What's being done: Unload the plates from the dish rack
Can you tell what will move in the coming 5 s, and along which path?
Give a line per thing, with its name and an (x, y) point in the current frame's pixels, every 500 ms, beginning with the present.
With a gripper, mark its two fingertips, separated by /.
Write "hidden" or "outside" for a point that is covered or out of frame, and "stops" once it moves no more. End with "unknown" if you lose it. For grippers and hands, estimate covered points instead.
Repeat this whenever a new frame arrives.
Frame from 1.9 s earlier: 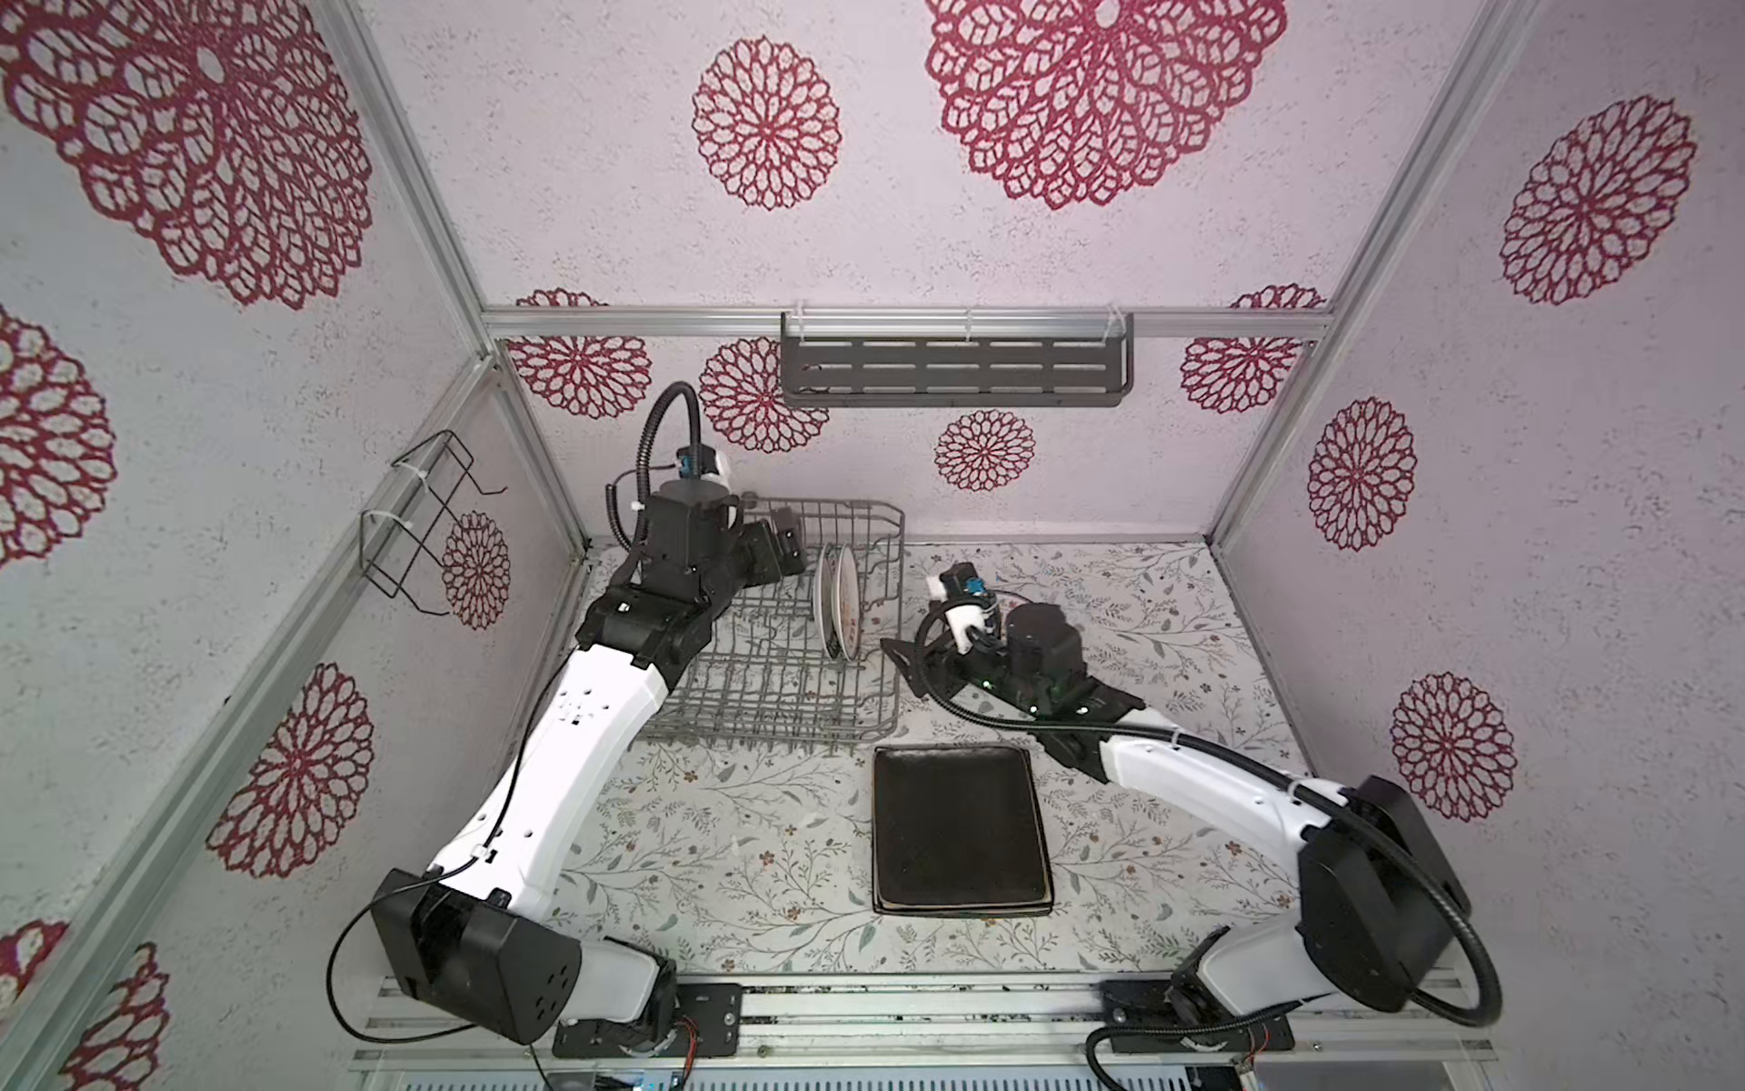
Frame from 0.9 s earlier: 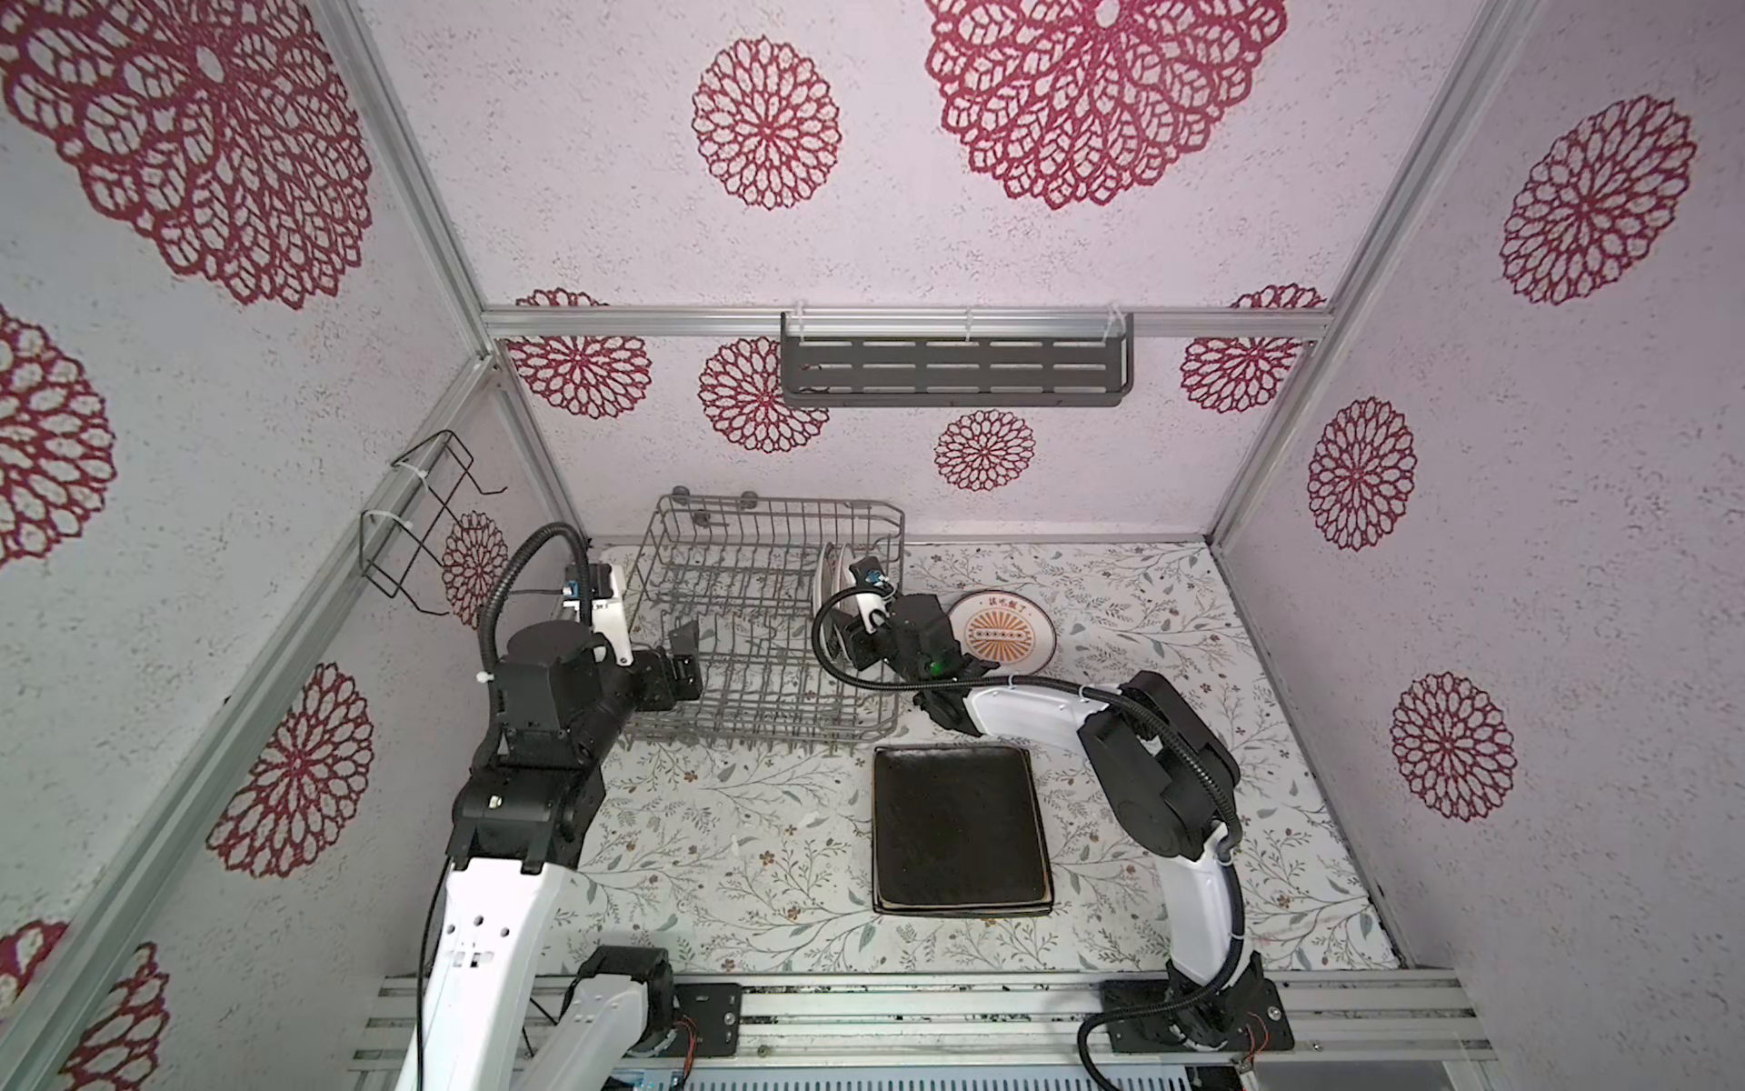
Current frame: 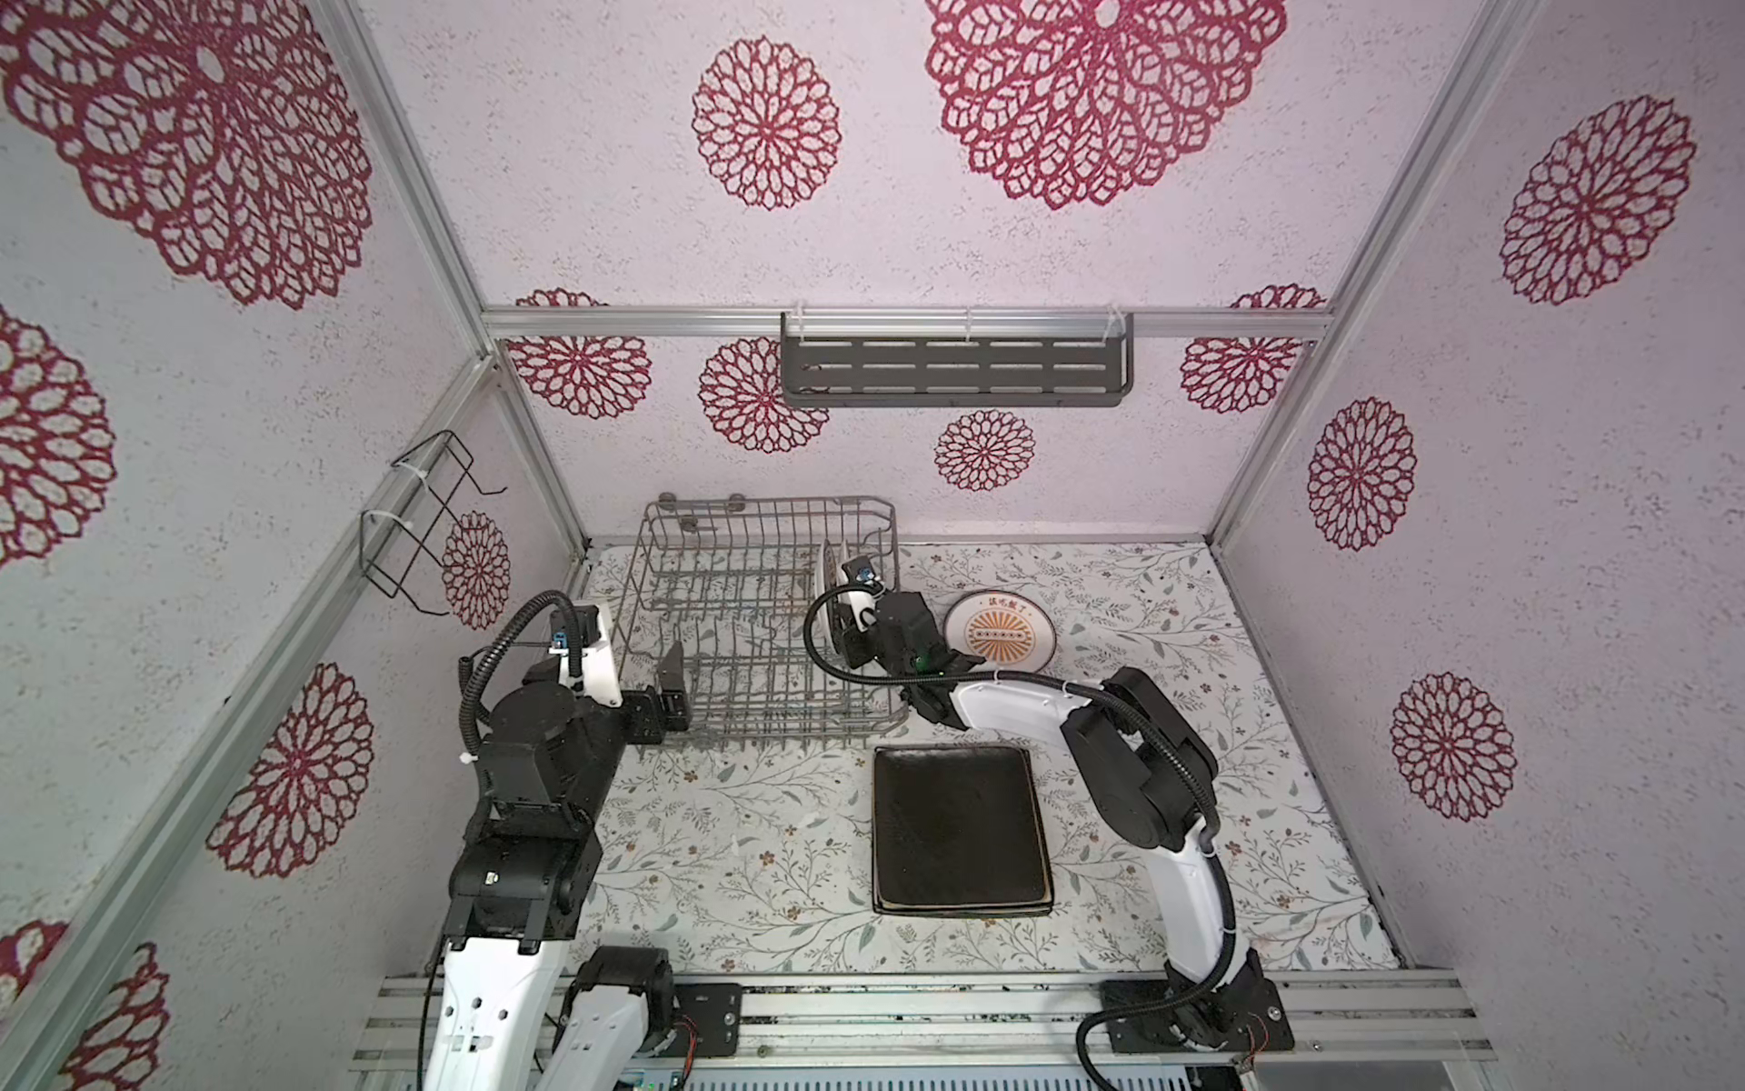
white plate with orange pattern: (842, 592) (858, 558) (922, 533) (1001, 562) (998, 619) stops
robot's left gripper: (593, 647)/(679, 647) (590, 648)/(677, 648) (593, 647)/(680, 648) (617, 654)/(700, 662) (662, 724)/(737, 753) (688, 735)/(756, 771) stops
robot's right gripper: (841, 605)/(850, 600) (841, 604)/(845, 601) (890, 556)/(895, 553) (986, 620)/(989, 616) (973, 635)/(975, 631) (982, 643)/(984, 638) (973, 675)/(986, 645) (961, 616)/(991, 577) (846, 621)/(881, 592) (814, 599)/(844, 575) (823, 594)/(833, 587)

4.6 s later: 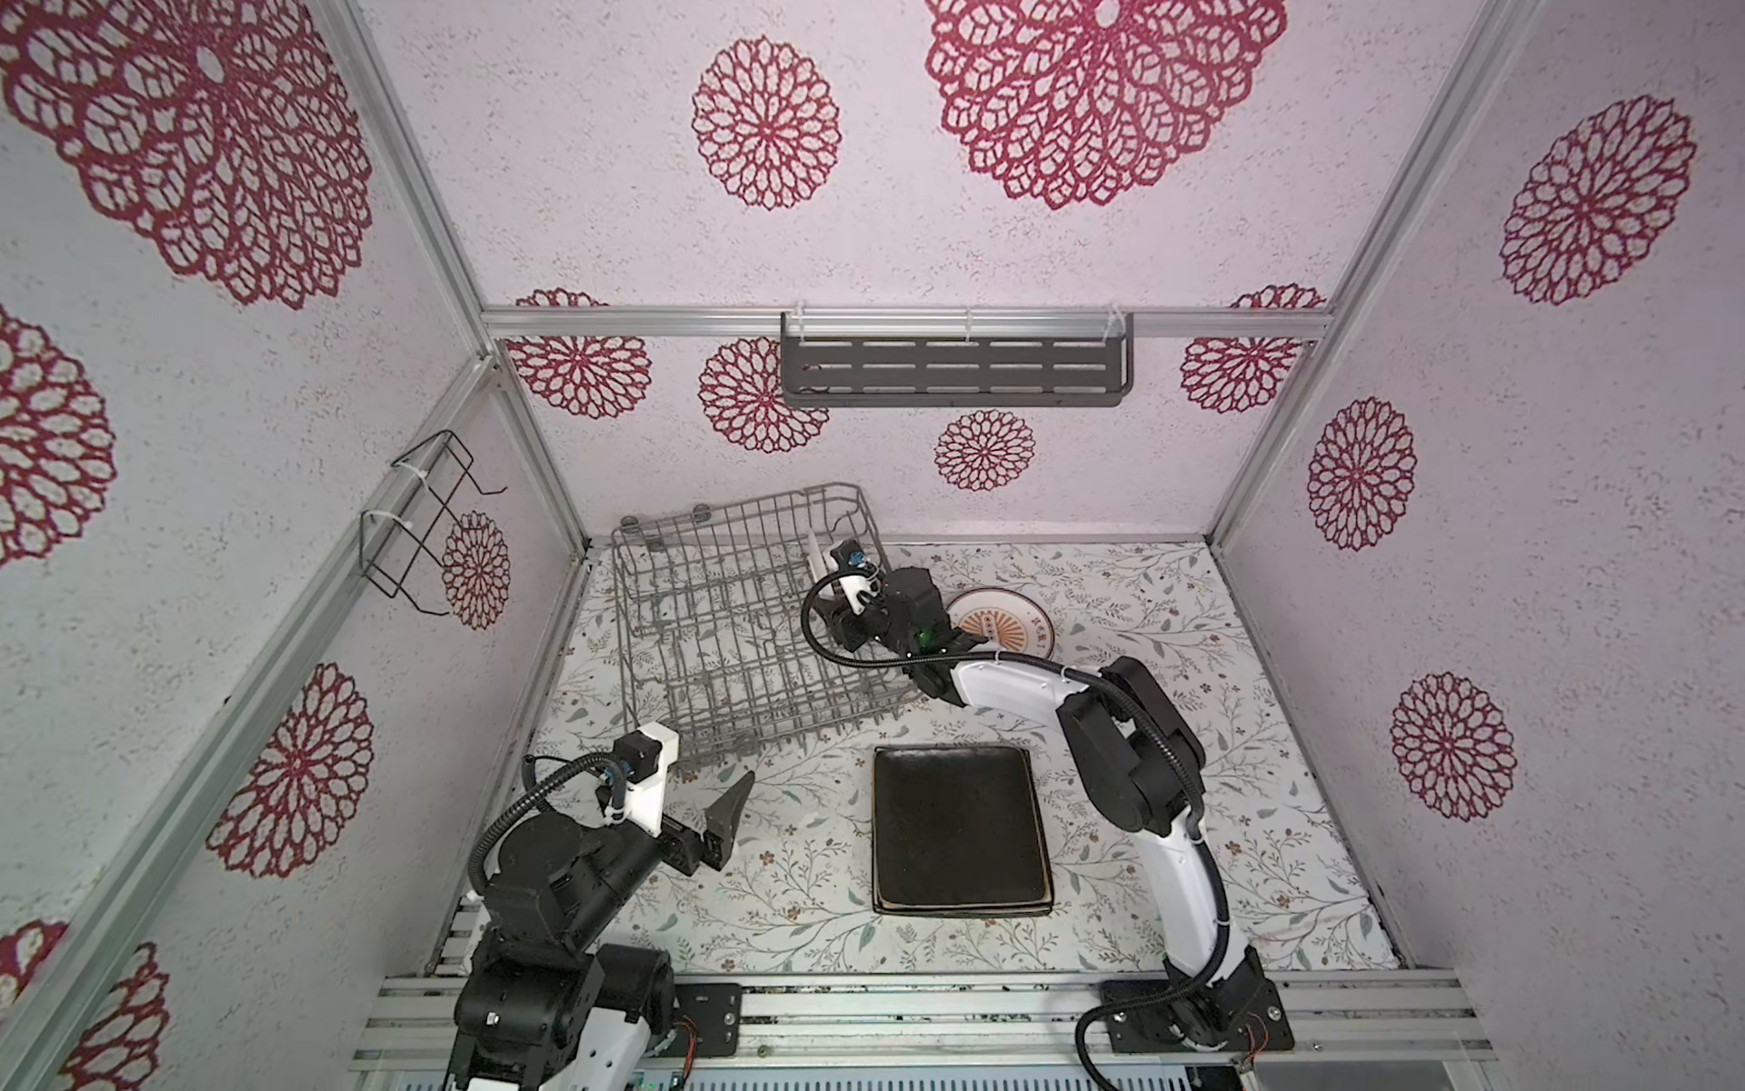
white plate with teal rim: (823, 584) (822, 579) (821, 574) (876, 528) (969, 549) (1003, 590) (997, 605) (992, 616) stops
robot's right gripper: (813, 598)/(841, 576) (824, 589)/(830, 585) (824, 591)/(828, 589) (846, 554)/(850, 551) (989, 573)/(993, 569) (1007, 638)/(1009, 633) (991, 645)/(993, 640) (983, 646)/(986, 641) (978, 652)/(983, 638) (980, 671)/(987, 650) (984, 670)/(994, 643)

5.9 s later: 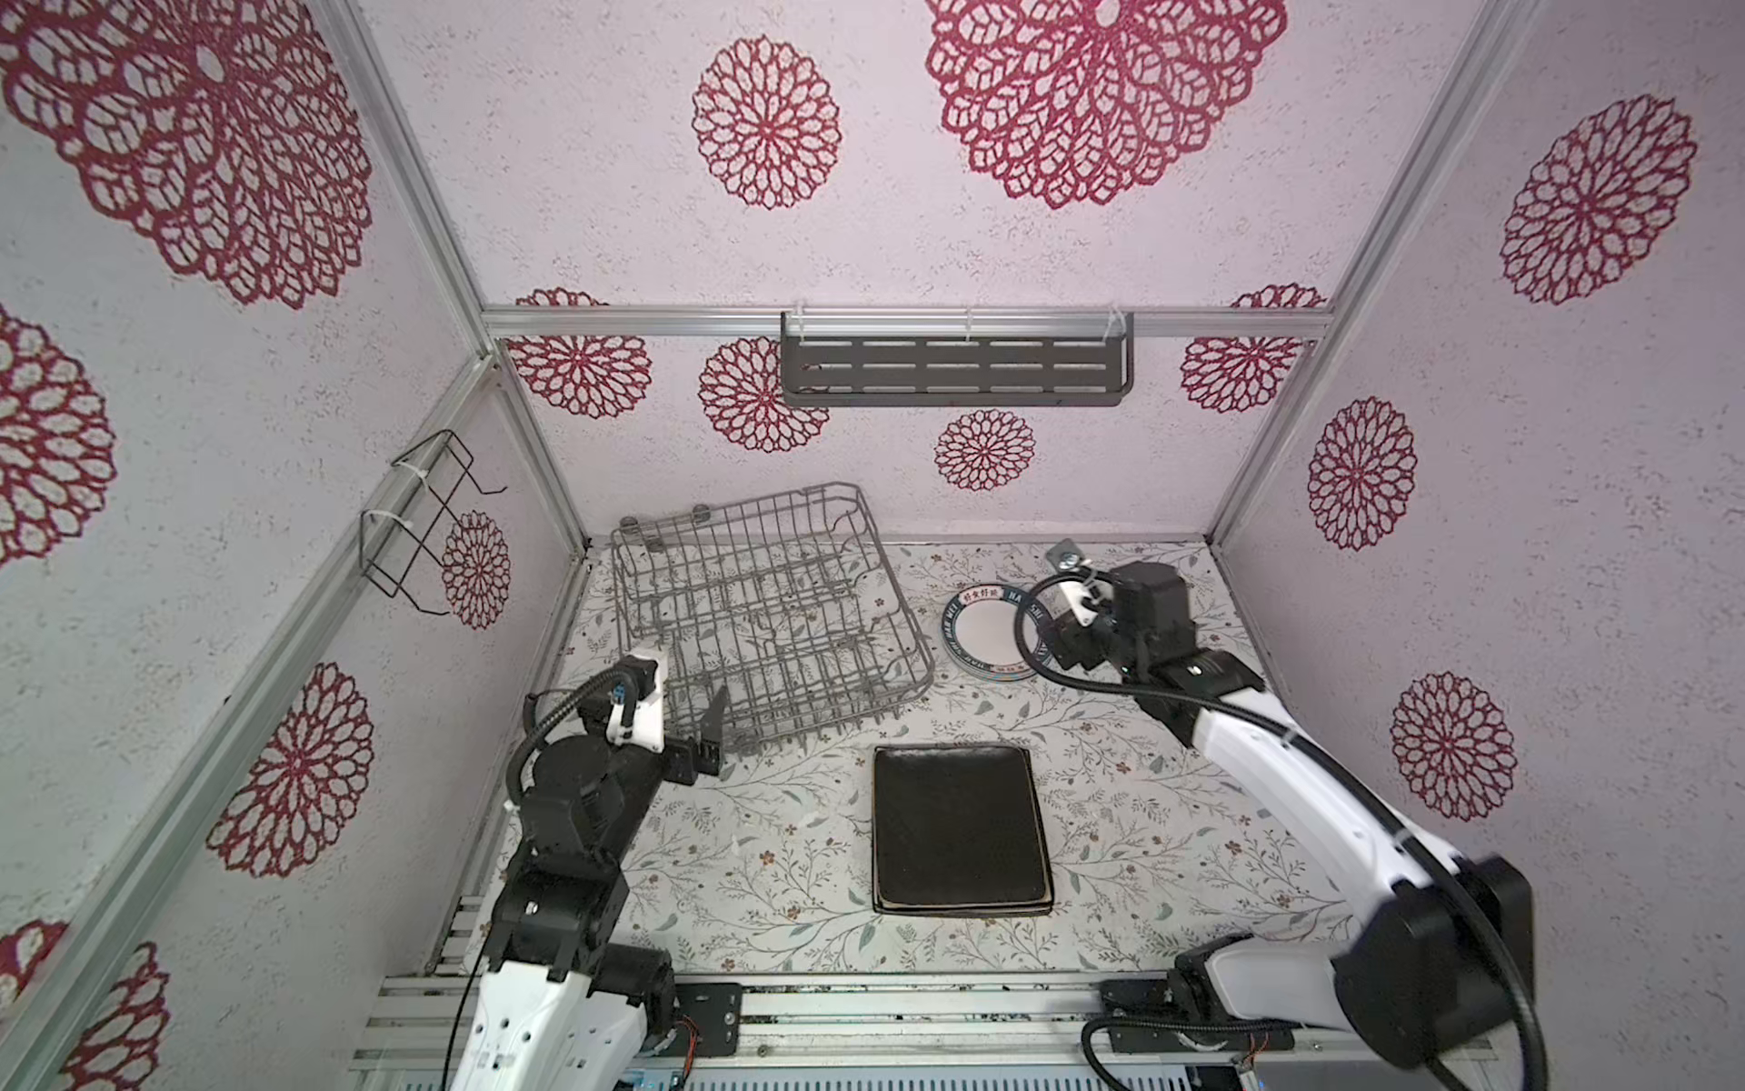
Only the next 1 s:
robot's left gripper: (644, 674)/(724, 692) (557, 663)/(630, 644) (566, 668)/(635, 646)
robot's right gripper: (1045, 621)/(1109, 578) (1143, 689)/(1226, 699) (1139, 695)/(1215, 710)

